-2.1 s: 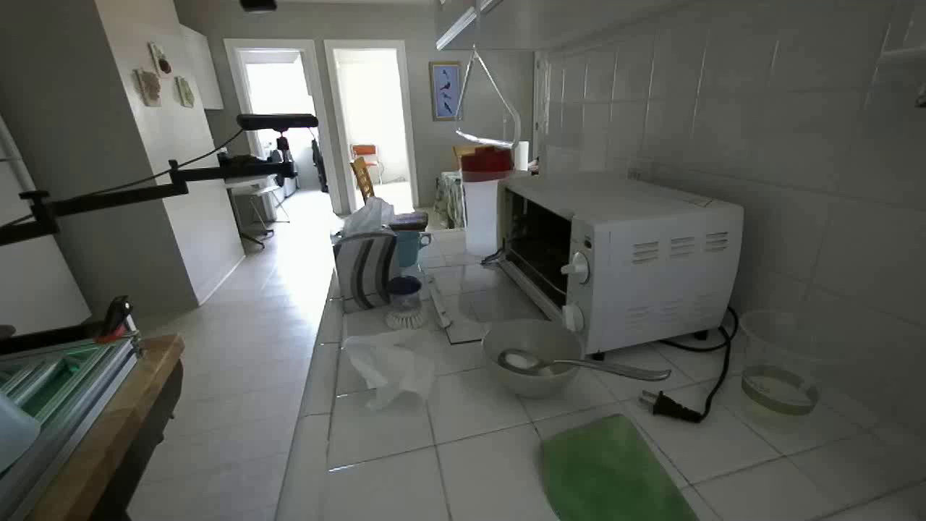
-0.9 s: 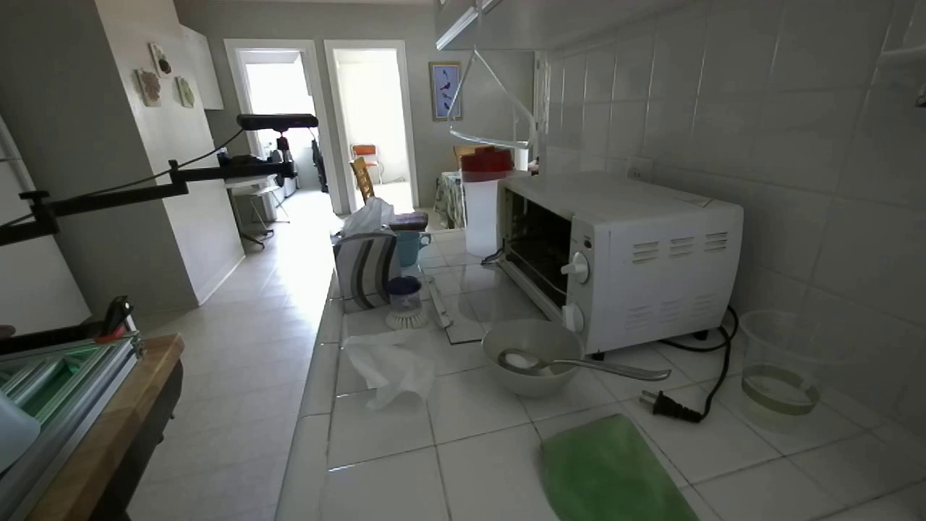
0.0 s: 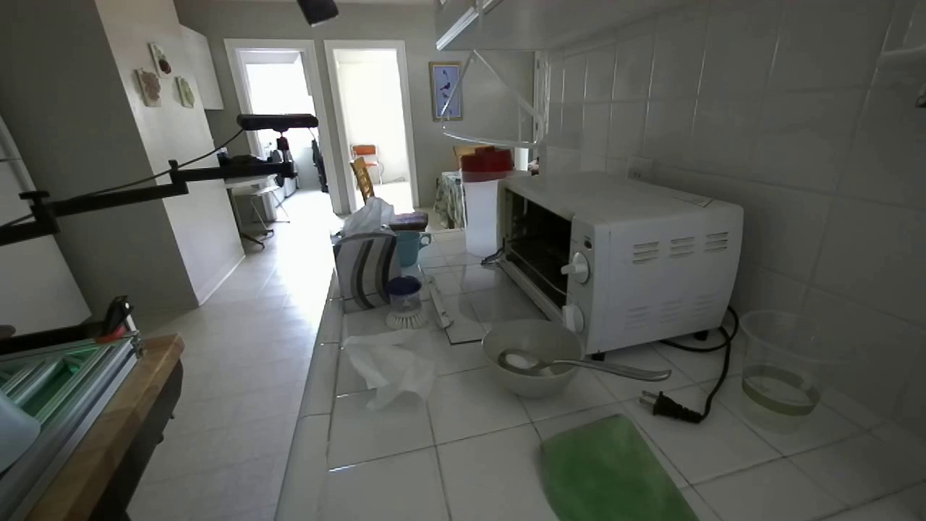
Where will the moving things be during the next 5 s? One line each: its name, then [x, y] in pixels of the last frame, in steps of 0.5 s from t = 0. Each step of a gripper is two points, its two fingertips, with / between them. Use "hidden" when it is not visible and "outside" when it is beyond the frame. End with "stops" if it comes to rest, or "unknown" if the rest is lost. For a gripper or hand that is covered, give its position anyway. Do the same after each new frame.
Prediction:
gripper: outside/[325, 21] [311, 175]/[299, 160] [340, 243]/[331, 217] [370, 215]/[347, 206] [459, 123]/[393, 150] [502, 241]/[429, 217] [556, 339]/[487, 287] [557, 440]/[500, 349] [575, 441]/[559, 351] [582, 385]/[572, 318] [579, 415]/[574, 340]

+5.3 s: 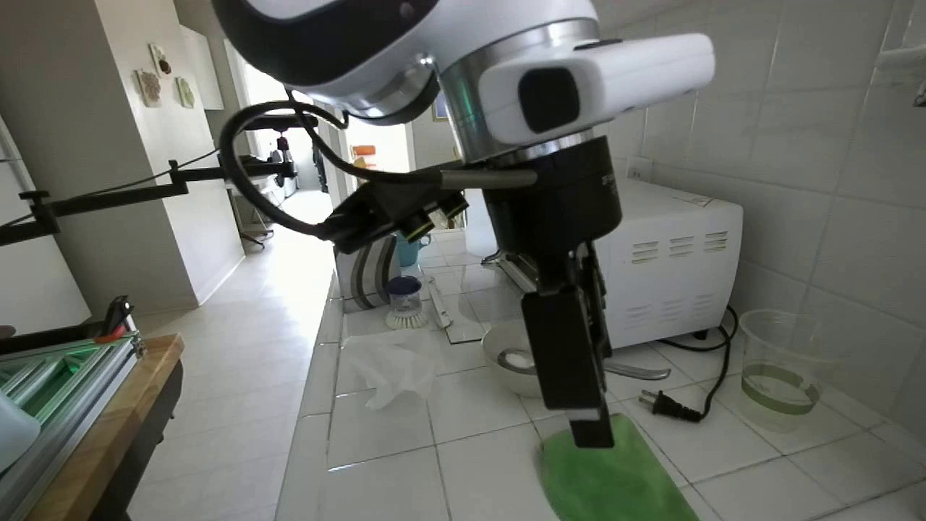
metal spoon: [577, 365] [577, 365] [577, 365] [577, 365] [577, 365] [577, 365] [577, 365] [577, 365] [573, 365] [574, 361] [603, 338]
gripper: [599, 444]/[599, 362] [646, 411]/[643, 339] [665, 401]/[657, 334] [667, 406]/[662, 340] [674, 389]/[673, 328] [646, 400]/[650, 342] [634, 409]/[640, 352] [638, 406]/[642, 365] [641, 393]/[642, 381] [643, 384]/[644, 373] [680, 347]/[679, 336]

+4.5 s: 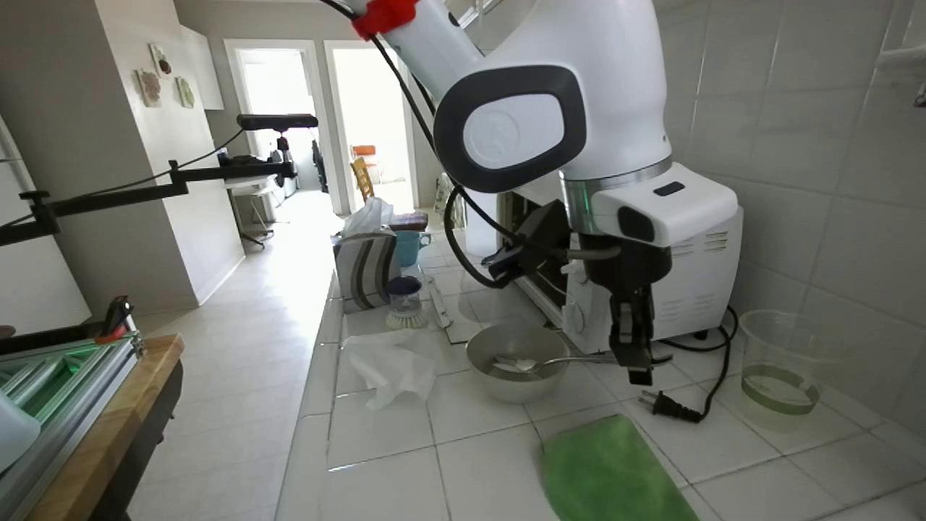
metal spoon: [574, 360] [606, 336] [603, 330] [600, 317] [593, 315] [577, 319] [570, 320] [566, 321] [564, 324] [562, 329] [561, 333]
gripper: [645, 384]/[645, 372] [682, 345]/[680, 334] [680, 327]/[675, 317] [674, 302]/[669, 294] [662, 288]/[657, 281] [640, 288]/[635, 282] [637, 278]/[632, 272] [628, 281]/[623, 275] [623, 292]/[619, 286] [622, 298]/[618, 291] [620, 304]/[617, 297]

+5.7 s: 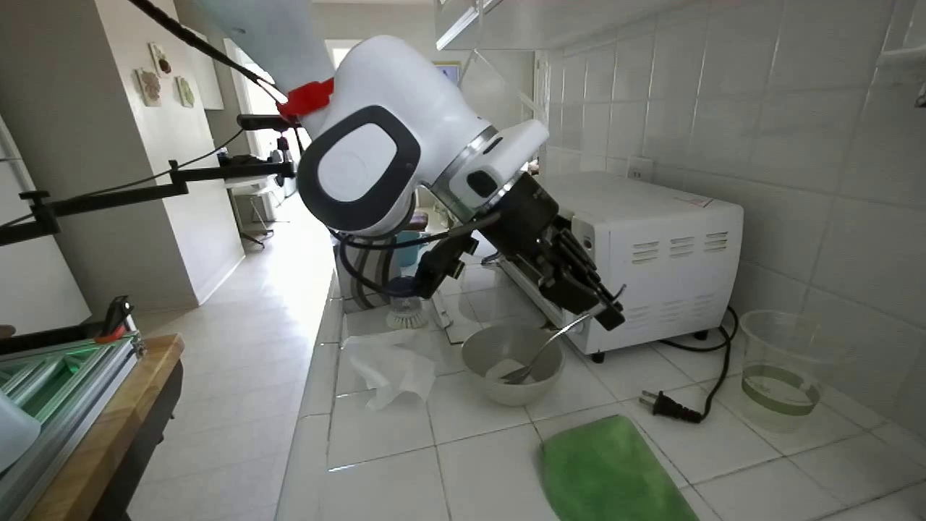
metal spoon: [558, 339] [555, 350] [554, 363] [554, 369] [552, 370] stops
gripper: [617, 319]/[615, 311] [614, 344]/[614, 334] [621, 369]/[623, 357] [618, 369]/[621, 357] [612, 363]/[616, 351] [610, 357]/[614, 345] [596, 352]/[609, 316] [570, 393]/[593, 339] [583, 415]/[601, 359] [593, 417]/[607, 367] [604, 419]/[615, 374]

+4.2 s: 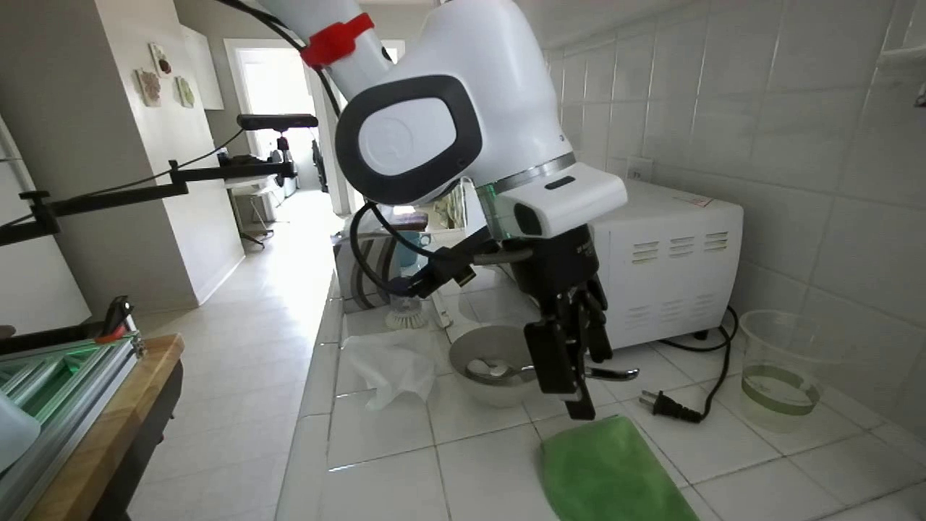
metal spoon: [547, 370] [547, 370] [547, 370] [547, 370] [547, 367] [559, 359] [575, 350] [586, 338] [593, 326] [585, 325] [574, 327]
gripper: [587, 415]/[603, 361] [599, 419]/[611, 371] [603, 418]/[616, 369] [606, 401]/[617, 358] [608, 392]/[611, 380] [611, 390]/[613, 379] [644, 372]/[644, 361] [658, 341]/[657, 332] [666, 317]/[664, 308] [654, 303]/[651, 295] [636, 309]/[634, 301]

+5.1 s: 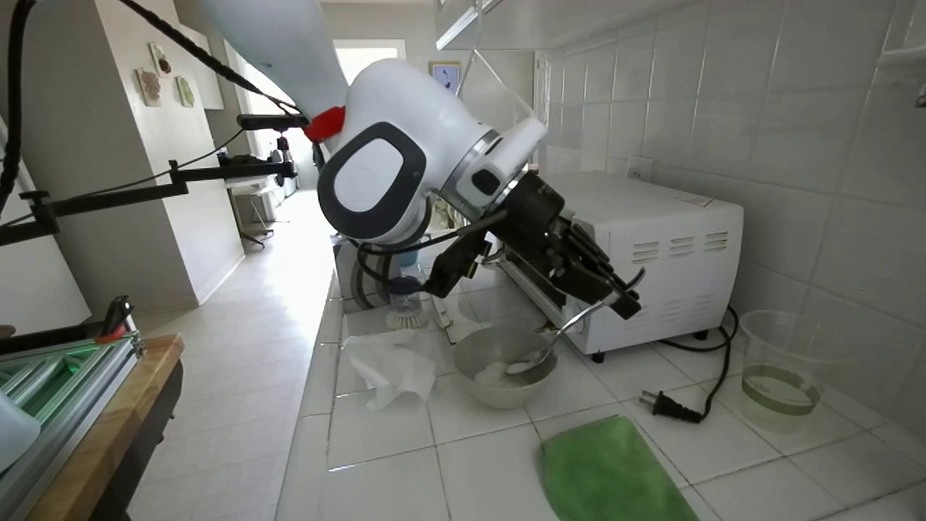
metal spoon: [572, 327] [566, 330] [558, 339] [555, 342] [554, 346] [555, 350] [558, 350] [561, 350] [566, 347] [572, 339] [579, 331]
gripper: [634, 307]/[632, 300] [629, 309]/[627, 301] [620, 322]/[619, 314] [614, 331]/[614, 323] [612, 337]/[612, 329] [616, 350]/[617, 341] [619, 356]/[619, 346] [619, 361]/[620, 350] [630, 344]/[632, 334] [627, 345]/[630, 335] [656, 345]/[660, 333]

